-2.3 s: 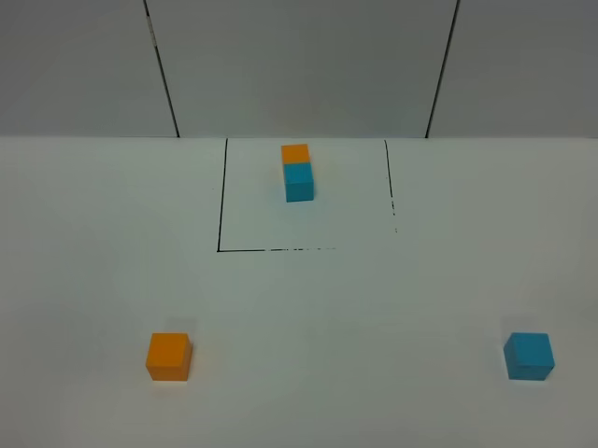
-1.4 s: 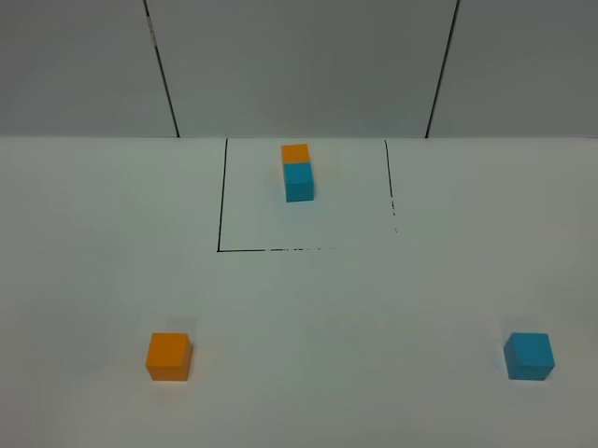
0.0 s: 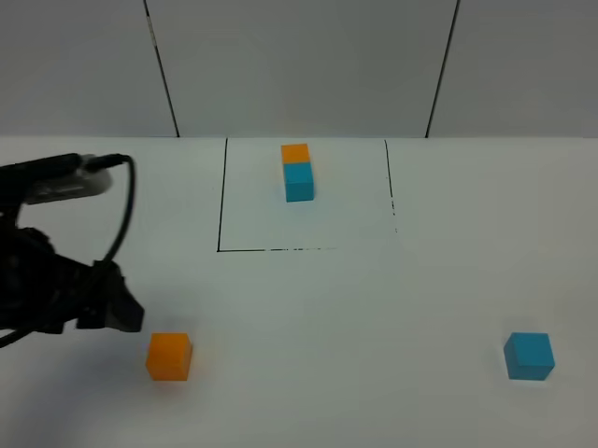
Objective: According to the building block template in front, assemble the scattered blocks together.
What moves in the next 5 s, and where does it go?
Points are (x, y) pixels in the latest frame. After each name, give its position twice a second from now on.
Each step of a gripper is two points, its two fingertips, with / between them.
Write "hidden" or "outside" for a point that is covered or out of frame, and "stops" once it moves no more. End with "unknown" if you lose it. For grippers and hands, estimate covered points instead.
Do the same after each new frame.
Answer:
orange block: (169, 357) (169, 357) (169, 357) (169, 357) (169, 357) (171, 359) (182, 318) (245, 260) (325, 263) (375, 292) (384, 320)
left gripper: (58, 330)/(137, 327) (85, 343)/(162, 343) (111, 356)/(187, 358) (129, 367)/(202, 368) (143, 371)/(196, 372) (150, 374)/(194, 375) (163, 320)/(201, 335) (228, 263)/(251, 288) (313, 266)/(317, 298) (368, 291)/(360, 328) (377, 315)/(370, 354)

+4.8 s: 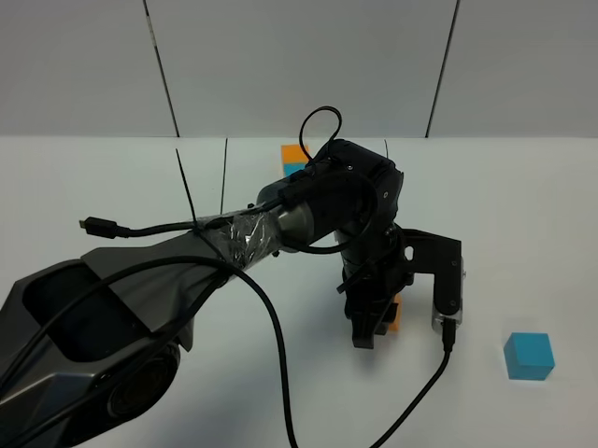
orange block: (382, 310) (383, 322) stops
left gripper: (376, 306)/(367, 344) (377, 318)/(370, 356) (377, 318)/(370, 357) (378, 306)/(369, 359) (388, 290)/(377, 355) (269, 220)/(305, 270) (127, 246)/(189, 259) (13, 322)/(54, 320) (0, 347)/(3, 340) outside outside

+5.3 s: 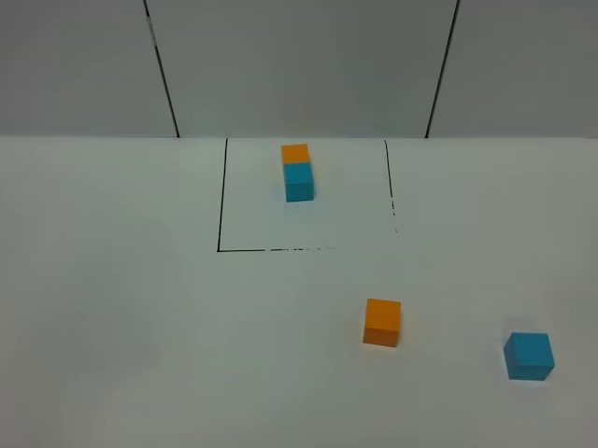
right gripper: outside outside outside outside outside (548, 366)/(596, 378) (504, 347)/(594, 358) (503, 355)/(584, 363) (507, 367)/(575, 371) (511, 374)/(563, 373) (508, 353)/(538, 332)

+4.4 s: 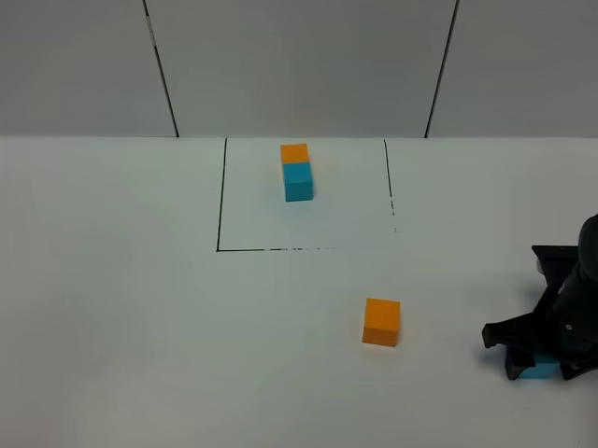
blue block: (533, 355) hidden hidden (468, 330) (442, 324) (429, 327) (425, 328) (423, 329) stops
right gripper: (511, 377)/(566, 378) (509, 355)/(541, 337) (498, 364)/(511, 331) (482, 376)/(479, 333) (456, 368)/(454, 326) (443, 371)/(441, 328) (440, 373)/(438, 330) (437, 372)/(435, 330) (436, 371)/(435, 329) (436, 371)/(435, 329) (432, 368)/(430, 326)

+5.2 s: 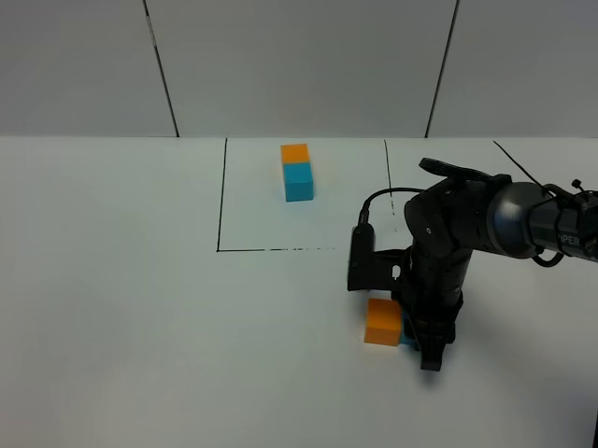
right gripper: (430, 367)/(428, 325) (437, 367)/(425, 325) (428, 367)/(419, 320) (413, 348)/(422, 287) (487, 279)/(521, 242) (563, 252)/(595, 229) (514, 261)/(557, 231) (429, 332)/(442, 275) (411, 345)/(415, 282) (399, 356)/(399, 289) (392, 366)/(390, 298)

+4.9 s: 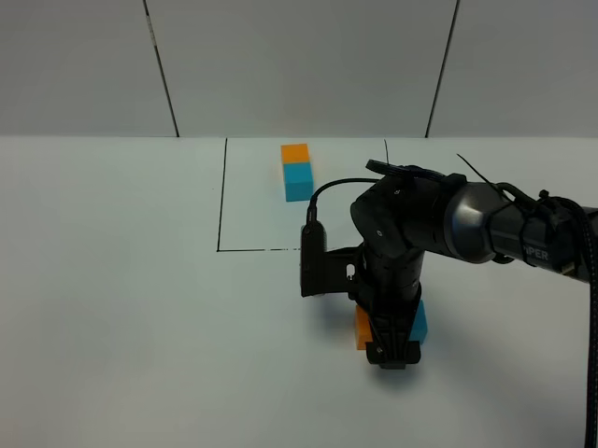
blue block: (408, 322) (408, 322) (408, 322) (407, 322) (377, 320) (346, 318) (316, 315) (320, 319) (316, 321) (310, 321) (310, 320)
right gripper: (392, 366)/(391, 298) (388, 366)/(389, 299) (388, 367)/(389, 303) (388, 367)/(389, 308) (356, 351)/(372, 308) (324, 335)/(356, 308) (292, 318)/(339, 308) (299, 321)/(341, 318) (295, 324)/(336, 322) (290, 327)/(330, 325) (280, 323)/(341, 322)

